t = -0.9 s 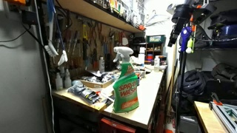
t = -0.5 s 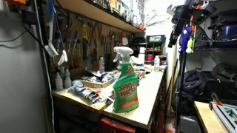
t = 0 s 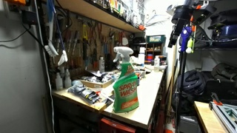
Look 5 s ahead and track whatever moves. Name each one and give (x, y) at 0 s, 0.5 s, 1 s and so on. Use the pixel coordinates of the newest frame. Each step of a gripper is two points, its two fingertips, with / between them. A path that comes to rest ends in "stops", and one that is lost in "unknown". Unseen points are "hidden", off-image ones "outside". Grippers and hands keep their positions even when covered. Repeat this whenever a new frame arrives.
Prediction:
gripper: (169, 48)/(172, 46) (169, 48)/(172, 46) (169, 48)/(172, 46) (169, 48)/(172, 46) (169, 48)/(171, 46) (153, 44)/(151, 45) (147, 47)/(145, 48) (152, 55)/(147, 57) (148, 62)/(145, 65) (147, 64)/(144, 66) (144, 70)/(141, 73)

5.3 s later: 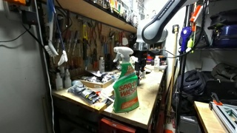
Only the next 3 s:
small red and yellow packet: (135, 76) hidden hidden (133, 70) (129, 70) (124, 70) (120, 70)
gripper: (142, 72)/(138, 75) (140, 74)/(136, 77) (139, 74)/(137, 76) (139, 67)/(137, 68) (133, 59)/(131, 60) (127, 63)/(125, 64) (125, 66)/(123, 67)

